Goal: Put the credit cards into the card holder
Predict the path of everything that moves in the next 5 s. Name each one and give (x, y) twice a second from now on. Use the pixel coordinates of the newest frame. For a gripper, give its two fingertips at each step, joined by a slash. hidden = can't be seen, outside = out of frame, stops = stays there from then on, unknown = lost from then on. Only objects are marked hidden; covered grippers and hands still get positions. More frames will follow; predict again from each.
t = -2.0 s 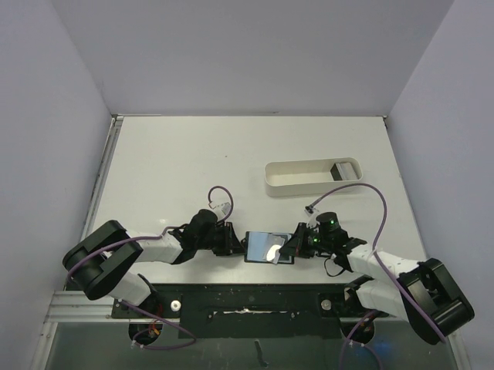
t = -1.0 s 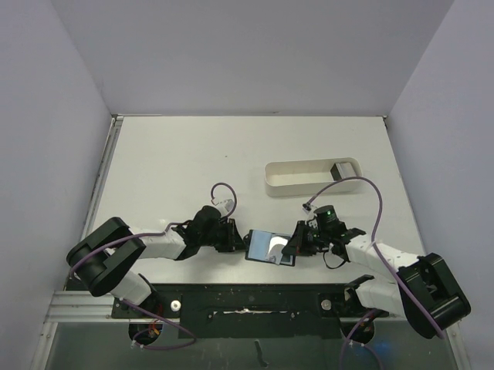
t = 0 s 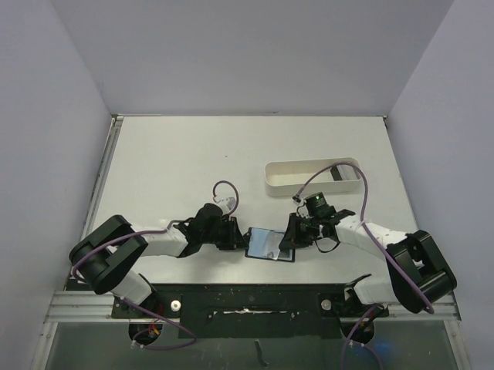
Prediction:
robot's right gripper: (280, 248)/(280, 248) (284, 248)/(284, 248) (279, 243)/(282, 244) (278, 245)/(278, 245) (277, 238)/(279, 239) (276, 236)/(276, 236) (279, 242)/(279, 242) (275, 243)/(276, 243) stops

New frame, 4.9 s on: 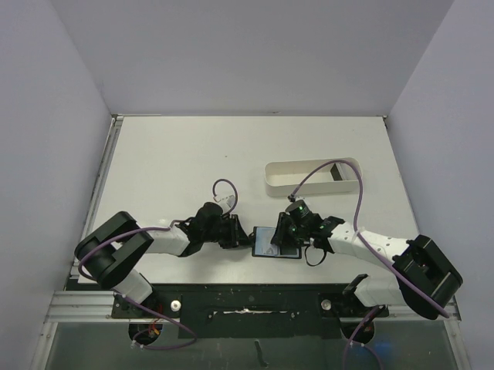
black card holder with blue sleeves: (277, 242) (274, 242) (274, 242) (273, 241) (272, 241) (265, 238) (259, 235) stops
silver credit card: (272, 242) (268, 241) (267, 241) (266, 241) (263, 239) (256, 235) (250, 234) hidden hidden hidden hidden
robot's left gripper: (251, 244)/(252, 244) (251, 243)/(254, 242) (251, 241)/(257, 241) (254, 241)/(259, 240) (257, 241)/(260, 240) (258, 238)/(258, 238) (250, 233)/(252, 233) (261, 232)/(265, 232) (266, 234)/(271, 234) (265, 233)/(270, 233) (249, 221)/(255, 221)
robot's right gripper: (272, 242)/(278, 243) (270, 240)/(271, 240) (272, 238)/(273, 239) (272, 242)/(272, 242) (271, 242)/(271, 242) (272, 241)/(274, 241) (280, 239)/(282, 240) (286, 234)/(289, 235) (301, 209)/(307, 211) (327, 174)/(337, 177) (334, 173)/(344, 174)

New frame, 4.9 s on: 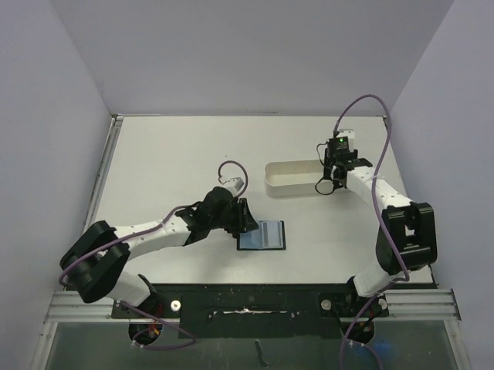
black credit card: hidden (337, 172) (337, 172) (338, 171) (340, 170) hidden (276, 216) (268, 223) (267, 229) stops
robot's left gripper: (252, 226)/(257, 226) (242, 223)/(250, 223) (239, 225)/(247, 225) (238, 227)/(246, 227) (236, 228)/(243, 228) (238, 230)/(239, 230) (237, 239)/(237, 239) stops
robot's right gripper: (333, 175)/(344, 176) (335, 173)/(345, 173) (339, 173)/(345, 172) (341, 171)/(342, 170) (333, 163)/(333, 163) (304, 177)/(304, 177) (282, 210)/(282, 210) (270, 221)/(270, 221) (271, 228)/(271, 228) stops

